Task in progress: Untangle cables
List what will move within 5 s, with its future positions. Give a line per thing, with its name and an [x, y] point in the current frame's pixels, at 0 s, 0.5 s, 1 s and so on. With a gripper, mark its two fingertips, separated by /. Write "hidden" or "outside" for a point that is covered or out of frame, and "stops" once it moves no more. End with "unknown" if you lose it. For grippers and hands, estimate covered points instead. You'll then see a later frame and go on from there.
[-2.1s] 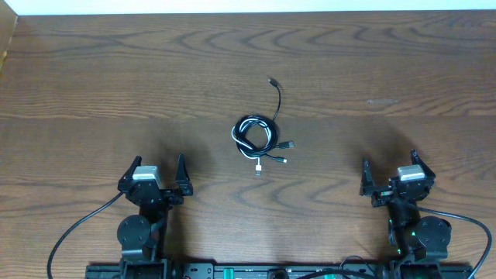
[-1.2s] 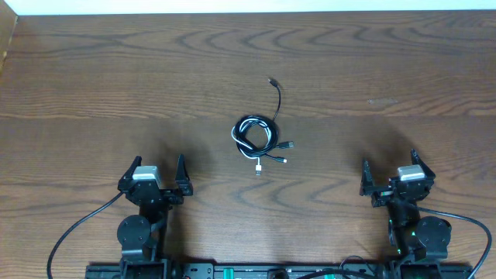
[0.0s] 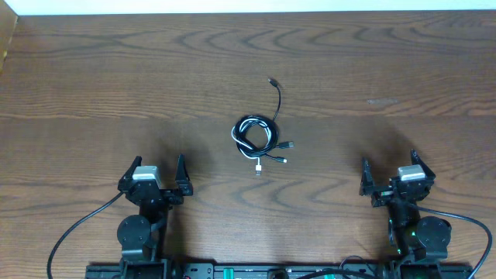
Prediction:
white USB cable: [252, 142] [252, 142] [252, 142] [252, 142] [252, 142] [251, 143] [255, 140] [265, 141] [274, 146] [279, 149] [280, 152]
long black USB cable: [260, 130] [260, 130] [260, 130] [260, 130] [260, 130] [259, 131] [264, 131] [274, 134] [282, 141] [288, 146] [297, 153]
short black USB cable: [260, 139] [260, 139] [260, 139] [260, 139] [260, 139] [259, 139] [262, 138] [270, 141] [278, 146] [284, 149] [288, 153]
robot's left gripper: [144, 155]/[184, 155] [149, 161]/[186, 160] [145, 153]/[184, 149] [149, 150]/[187, 145] [192, 115]/[229, 114] [223, 136]/[250, 128] [243, 136]/[245, 136] [261, 131]/[263, 131] [268, 137]/[270, 136] [281, 136]/[282, 135] [270, 144]/[271, 144]
robot's right gripper: [364, 159]/[409, 152] [368, 159]/[411, 155] [369, 151]/[411, 152] [359, 133]/[399, 131] [366, 136]/[408, 136] [366, 136]/[409, 137] [366, 136]/[409, 137] [332, 141]/[361, 142] [300, 149]/[313, 154] [292, 146]/[305, 153] [312, 159]/[312, 159]

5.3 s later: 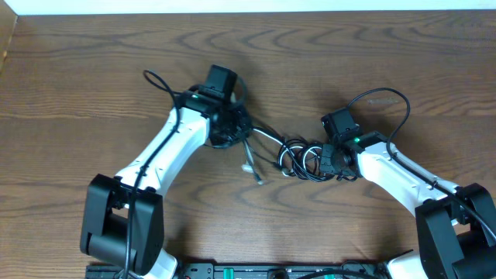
white USB cable: [281, 154] [267, 143] [254, 133] [201, 134] [212, 133] [226, 127] [214, 109] [201, 96] [203, 95] [202, 92] [208, 93]
long black USB cable: [302, 157] [299, 144] [307, 127] [310, 113] [323, 138] [329, 149] [325, 144] [322, 140] [320, 140] [307, 133] [270, 124]
short black USB cable: [291, 157] [280, 143] [277, 130] [279, 113] [287, 123] [294, 126] [288, 117] [281, 111] [281, 109] [269, 102] [229, 90]
robot's left gripper: [251, 134]/[252, 133] [209, 131]/[210, 131] [165, 135]/[167, 134] [152, 101]/[153, 100] [212, 109]/[214, 109] [187, 68]/[209, 63] [263, 105]/[295, 109] [287, 128]/[317, 119] [290, 110]/[316, 92] [274, 87]/[279, 83] [208, 78]/[228, 64]
robot's right gripper: [334, 164]/[334, 164] [338, 163]/[338, 163] [418, 110]/[418, 110] [433, 105]/[436, 106] [396, 109]/[422, 115] [388, 116]/[416, 121] [385, 122]/[418, 128] [385, 123]/[418, 129] [384, 127]/[418, 133] [384, 130]/[417, 136] [372, 123]/[406, 129]

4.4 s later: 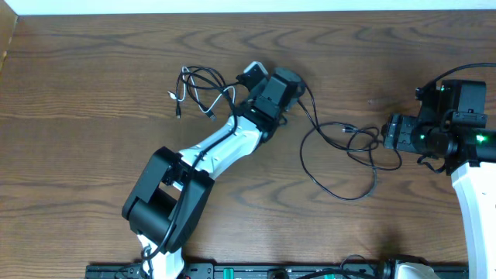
white USB cable: [201, 92] [209, 93] [201, 94] [194, 95] [194, 95] [197, 95] [210, 98] [215, 99] [219, 100] [224, 100] [229, 99]
long black USB cable: [313, 135] [271, 124] [262, 123] [254, 122] [254, 121] [253, 112] [253, 83] [256, 92] [257, 95] [256, 88] [258, 88]
short black USB cable: [275, 104] [229, 89] [230, 97] [231, 103] [231, 103] [239, 98] [275, 79] [291, 84] [299, 80] [294, 66] [285, 62]
robot's left gripper: [275, 92]/[289, 81] [206, 64]/[215, 57] [254, 109]/[283, 117] [279, 109]/[290, 119] [276, 115]/[288, 124] [291, 100]/[293, 101] [300, 58]/[301, 59] [314, 71]/[315, 72] [313, 67]/[314, 68] [314, 44]/[315, 45] [309, 37]/[310, 38]
robot's right gripper: [384, 129]/[417, 136] [376, 126]/[411, 132] [364, 123]/[394, 129] [364, 123]/[394, 129] [364, 123]/[394, 129] [363, 122]/[395, 129] [349, 122]/[379, 127] [324, 107]/[351, 96] [303, 128]/[333, 115] [296, 118]/[328, 115] [283, 85]/[310, 83]

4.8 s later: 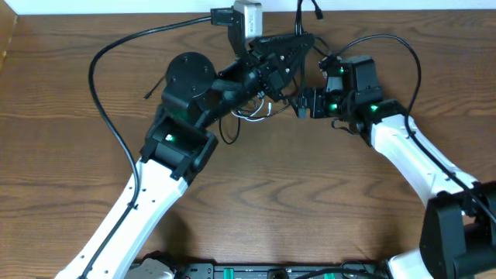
white USB cable: [229, 99] [228, 99] [227, 100] [226, 100] [226, 100] [224, 100] [230, 102] [232, 102] [225, 98] [216, 93] [210, 89]
long black USB cable: [254, 86] [263, 91] [272, 97] [286, 98] [319, 85] [311, 113] [301, 123] [299, 126] [297, 121] [293, 115] [289, 112]
short black USB cable: [290, 60] [278, 65] [266, 71] [256, 75] [256, 75] [281, 142] [281, 151] [280, 150] [270, 130] [258, 105] [251, 85]
robot's left gripper: [311, 37]/[312, 38] [308, 36]/[309, 37] [307, 38]/[308, 39] [244, 58]/[246, 59] [245, 60]/[246, 60] [278, 78]/[302, 90] [188, 99]/[220, 98] [194, 108]/[222, 107] [216, 117]/[218, 117] outside outside
robot's right gripper: [290, 97]/[319, 96] [278, 85]/[289, 84] [280, 94]/[280, 94] [373, 110]/[373, 110] [448, 103]/[448, 103] [417, 96]/[417, 96] [385, 95]/[413, 99] [365, 127]/[395, 132] [365, 127]/[394, 133] [362, 122]/[396, 128] [346, 110]/[375, 106]

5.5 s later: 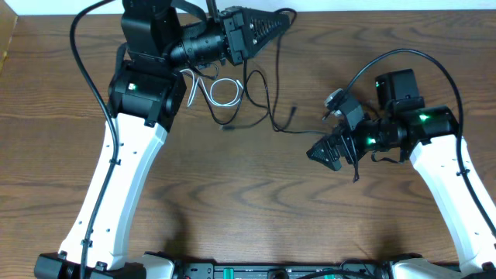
long black USB cable: [283, 120] [296, 142] [302, 153] stops
short black USB cable: [265, 81] [270, 80] [273, 81] [279, 82] [286, 85] [282, 90] [282, 94] [280, 88] stops
robot's left gripper: [287, 21]/[288, 22] [288, 27]/[288, 28] [289, 28]/[290, 29] [301, 28]/[302, 29] [306, 36]/[306, 37] [306, 36]/[306, 37] [306, 36]/[306, 37] [301, 34]/[301, 35] [299, 31]/[300, 32] [295, 23]/[296, 24] [301, 24]/[302, 25]
robot's right gripper: [310, 153]/[334, 133] [355, 174]/[396, 164] [323, 127]/[358, 116] [282, 123]/[302, 92] [280, 102]/[306, 71] [273, 102]/[290, 77] [268, 110]/[278, 82] [274, 102]/[295, 76] [292, 95]/[322, 70] [279, 126]/[296, 91] [271, 129]/[282, 89]

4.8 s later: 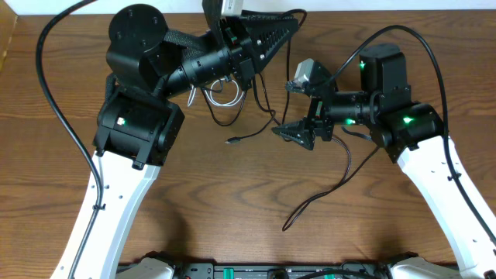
short black USB cable: [274, 85] [285, 87] [285, 85] [281, 84] [277, 85] [280, 84] [283, 87] [284, 95] [280, 96] [280, 88] [288, 84]
robot's left gripper: [296, 23]/[296, 24] [309, 27]/[310, 28] [309, 27]/[310, 28] [301, 14]/[303, 16] [300, 14]/[301, 15] [307, 12]/[308, 14] [310, 16]/[311, 17] [310, 16]/[311, 18] [316, 20]/[316, 21] [315, 16]/[317, 20] [270, 16]/[303, 33]
robot's right gripper: [273, 128]/[285, 89] [271, 128]/[282, 91] [271, 129]/[282, 94] [283, 130]/[305, 104] [283, 117]/[308, 84] [277, 115]/[298, 77] [276, 111]/[297, 72] [277, 103]/[282, 90] [269, 108]/[272, 95] [268, 103]/[268, 103] [276, 98]/[276, 98]

